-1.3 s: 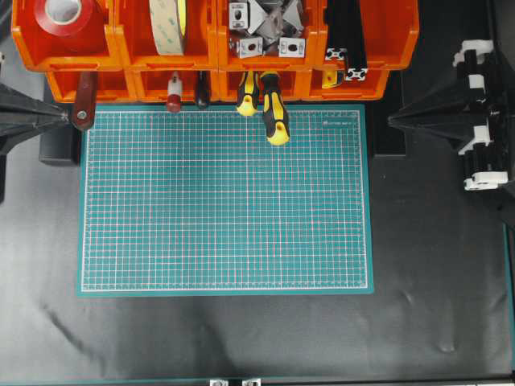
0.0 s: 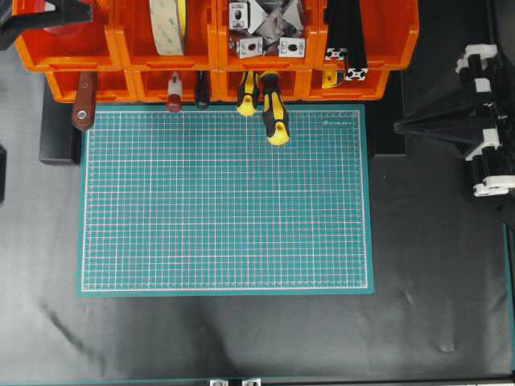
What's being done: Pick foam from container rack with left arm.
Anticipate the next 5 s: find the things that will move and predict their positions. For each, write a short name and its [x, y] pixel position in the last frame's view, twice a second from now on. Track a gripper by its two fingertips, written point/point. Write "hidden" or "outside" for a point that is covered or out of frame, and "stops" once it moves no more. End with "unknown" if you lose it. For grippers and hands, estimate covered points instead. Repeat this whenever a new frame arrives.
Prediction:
roll of foam tape: [167, 16] [167, 16] [169, 16] [172, 16] [174, 16] [193, 35] [205, 125] [198, 190] [195, 188] [204, 177] [215, 185]
robot's left gripper: [87, 9]/[89, 9] [102, 18]/[125, 11] [144, 3]/outside [169, 2]/outside outside outside [203, 158]/[201, 181] [195, 228]/[196, 250] [203, 213]/[201, 235] [204, 205]/[203, 227] [199, 172]/[195, 233]
robot's right gripper: [405, 114]/[404, 104] [407, 122]/[405, 112] [412, 126]/[410, 116] [413, 129]/[411, 118] [413, 130]/[411, 120] [414, 134]/[411, 123] [414, 135]/[411, 125] [414, 134]/[411, 124] [418, 130]/[415, 120] stops

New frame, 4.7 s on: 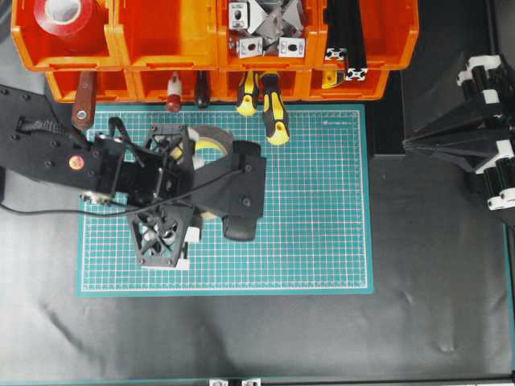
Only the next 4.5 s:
roll of foam tape: [208, 172] [221, 195] stops
robot's left gripper: [206, 196]/[203, 226] [194, 174]/[189, 236] [171, 179]/[163, 244] [145, 191]/[125, 263] [87, 148]/[62, 223] [67, 140]/[40, 214] [41, 131]/[13, 206] [45, 128]/[19, 202] [46, 126]/[20, 200] unknown
robot's right gripper: [418, 130]/[415, 119] [419, 129]/[416, 119] [421, 128]/[418, 118] [435, 125]/[432, 115] [435, 126]/[432, 116] [435, 126]/[432, 116] [435, 126]/[431, 116] [434, 126]/[431, 116] [438, 123]/[435, 112] unknown

